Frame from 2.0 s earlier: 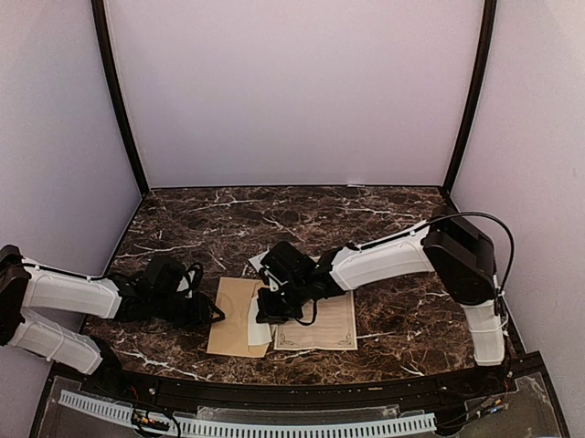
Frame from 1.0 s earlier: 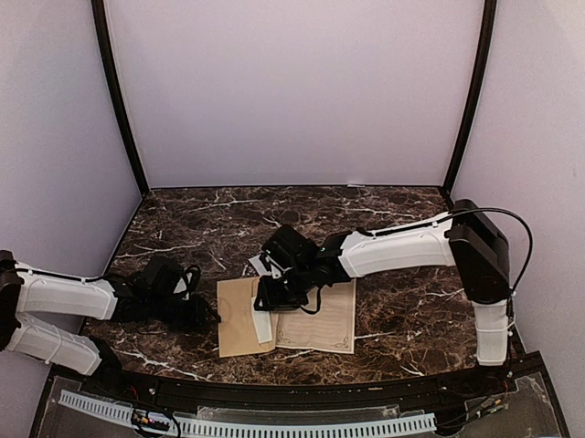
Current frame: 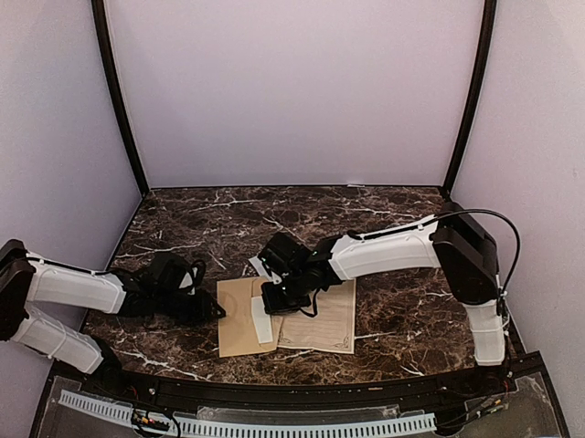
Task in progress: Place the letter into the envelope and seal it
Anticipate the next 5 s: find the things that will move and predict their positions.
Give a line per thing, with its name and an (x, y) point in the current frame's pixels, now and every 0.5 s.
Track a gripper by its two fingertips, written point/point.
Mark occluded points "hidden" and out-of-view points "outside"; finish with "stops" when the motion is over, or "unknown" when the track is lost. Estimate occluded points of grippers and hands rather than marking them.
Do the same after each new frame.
brown envelope: (249, 317) (250, 316) (250, 316) (250, 317) (246, 318) (234, 321) stops
small folded white paper: (257, 320) (256, 320) (253, 320) (253, 321) (248, 324) (237, 328) stops
lined letter with ornate border: (317, 303) (318, 303) (319, 304) (319, 304) (319, 304) (319, 304) (319, 304) (319, 304) (320, 301) (324, 290) (313, 257)
robot's left gripper: (216, 316)/(224, 313) (222, 314)/(226, 312) (224, 313)/(227, 313) (225, 314)/(227, 313) (221, 317)/(221, 316) (200, 322)/(212, 319) (189, 254)/(213, 248) (186, 207)/(206, 207) (186, 216)/(207, 217) (187, 217)/(208, 219) (231, 225)/(245, 229)
robot's right gripper: (268, 310)/(274, 309) (268, 312)/(269, 312) (262, 314)/(263, 314) (255, 313)/(255, 313) (254, 298)/(268, 296) (328, 272)/(349, 275) (351, 274)/(367, 279) (345, 279)/(356, 282) (345, 285)/(347, 286) (349, 278)/(349, 278) (344, 220)/(344, 220)

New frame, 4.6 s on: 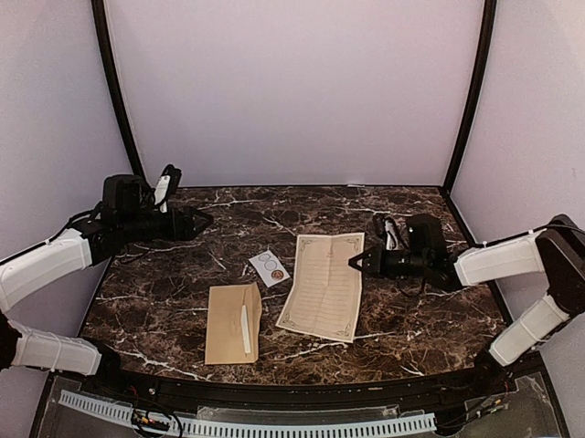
lined letter with ornate border: (324, 287) (309, 246) (299, 227) (301, 224) (289, 260) (277, 285) (271, 289) (274, 294) (297, 282) (309, 283) (304, 291)
robot's left gripper: (193, 219)/(213, 220) (238, 225)/(250, 229) (253, 232)/(260, 238) (260, 240)/(260, 240) (256, 256)/(256, 256) (253, 261)/(253, 262) (252, 271)/(252, 271) (251, 271)/(251, 271) (246, 250)/(252, 259) (240, 231)/(255, 243) (292, 272)/(297, 285)
robot's right gripper: (351, 262)/(351, 262) (340, 207)/(340, 207) (336, 201)/(336, 201) (340, 200)/(339, 199) (365, 188)/(366, 184) (311, 244)/(319, 234) (295, 272)/(297, 260) (301, 286)/(300, 281) (311, 278)/(311, 278) (317, 268)/(317, 268) (301, 269)/(301, 269)

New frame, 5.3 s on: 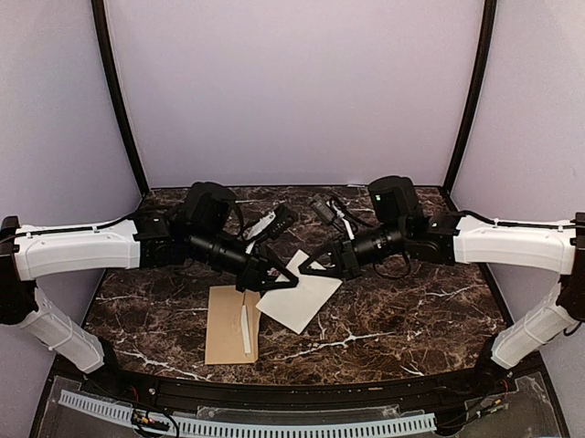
lined letter with ornate border: (299, 292) (289, 276) (287, 254) (287, 258) (288, 263) (265, 284) (263, 303) (266, 309) (265, 311) (262, 313) (259, 314)
robot's left gripper: (295, 280)/(296, 283) (284, 267)/(284, 268) (276, 245)/(276, 246) (276, 246)/(276, 247) (231, 257)/(246, 257) (196, 311)/(211, 305) (195, 321)/(208, 316) (201, 321)/(212, 317) (205, 321)/(214, 317) stops
robot's right gripper: (300, 270)/(300, 270) (313, 253)/(325, 242) (301, 261)/(305, 255) (292, 250)/(292, 250) (298, 243)/(298, 243) (259, 277)/(259, 277) (263, 295)/(263, 295) (271, 303)/(271, 303) (270, 306)/(270, 306) (266, 307)/(266, 307) (263, 309)/(263, 309)

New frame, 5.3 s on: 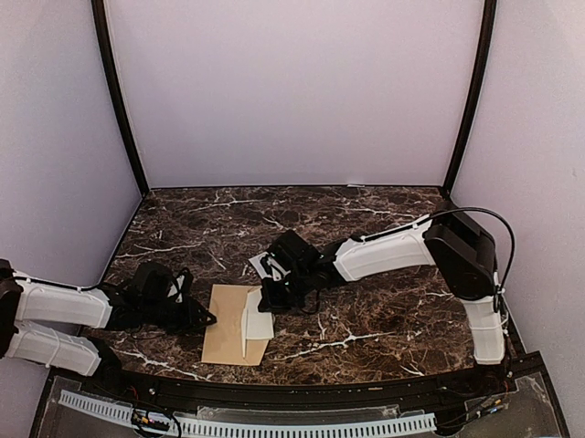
brown envelope: (236, 325) (243, 323) (247, 321) (245, 321) (246, 321) (249, 320) stops
small folded white paper: (235, 331) (241, 329) (245, 327) (244, 327) (244, 327) (246, 326) stops
robot's left gripper: (210, 322)/(215, 320) (215, 323)/(219, 321) (210, 322)/(216, 319) (208, 313)/(218, 309) (209, 310)/(219, 307) (216, 306)/(222, 304) (221, 306)/(224, 305) (220, 307)/(226, 305) (213, 319)/(222, 315) (220, 324)/(225, 322) (221, 324)/(226, 322)
robot's right gripper: (260, 309)/(260, 309) (251, 312)/(251, 312) (250, 305)/(262, 305) (258, 293)/(272, 292) (261, 302)/(271, 301) (264, 304)/(268, 304) (259, 306)/(259, 306) (254, 306)/(260, 306) (265, 316)/(271, 316) (266, 325)/(270, 325) (261, 326)/(264, 325)

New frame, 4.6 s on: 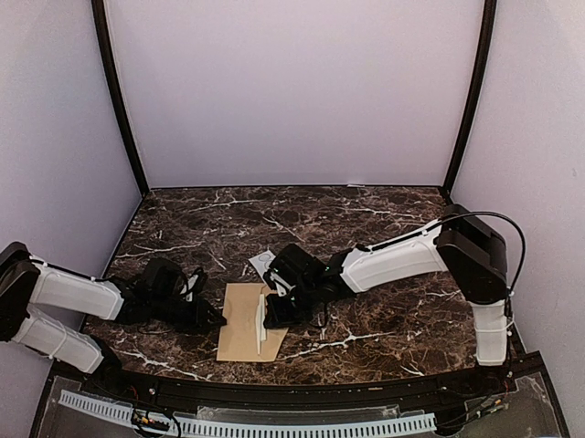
robot's left gripper: (220, 324)/(225, 322) (222, 324)/(226, 322) (218, 323)/(225, 321) (226, 272)/(240, 268) (246, 274)/(259, 268) (241, 274)/(254, 267) (237, 271)/(250, 263) (240, 272)/(252, 265) (250, 271)/(258, 265) (254, 271)/(261, 266) (258, 270)/(262, 266)
robot's right gripper: (266, 326)/(269, 325) (260, 325)/(261, 325) (259, 322)/(267, 321) (280, 273)/(296, 272) (287, 260)/(302, 260) (276, 253)/(291, 253) (274, 254)/(290, 255) (271, 254)/(286, 254) (270, 257)/(280, 258) (269, 260)/(277, 262) (269, 262)/(276, 264)

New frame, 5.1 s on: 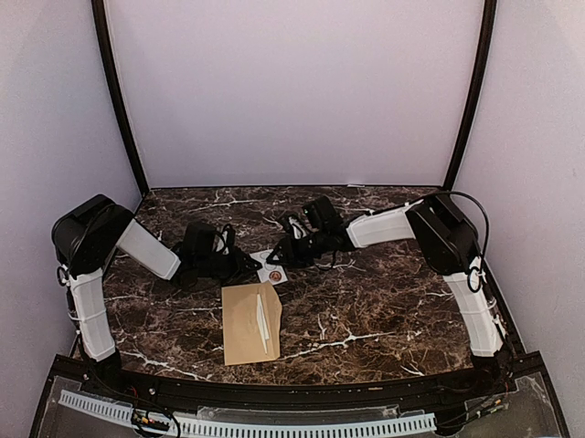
white sticker sheet with red seal: (270, 267) (264, 250) (252, 220) (248, 228) (244, 229) (245, 234) (245, 232) stops
robot's left gripper: (258, 268)/(261, 266) (258, 249)/(258, 249) (242, 217)/(242, 217) (234, 226)/(234, 226) (230, 226)/(230, 226) (230, 229)/(230, 229) (234, 249)/(232, 248) (235, 253)/(234, 253) (235, 247)/(235, 247) (235, 249)/(235, 249) (239, 252)/(239, 252)
robot's right gripper: (269, 262)/(276, 264) (281, 254)/(295, 257) (270, 235)/(282, 231) (249, 246)/(260, 240) (251, 244)/(260, 240) (249, 248)/(252, 246) (247, 245)/(247, 245) (246, 243)/(246, 243) (249, 246)/(249, 246) (251, 245)/(254, 244) (260, 241)/(275, 237)

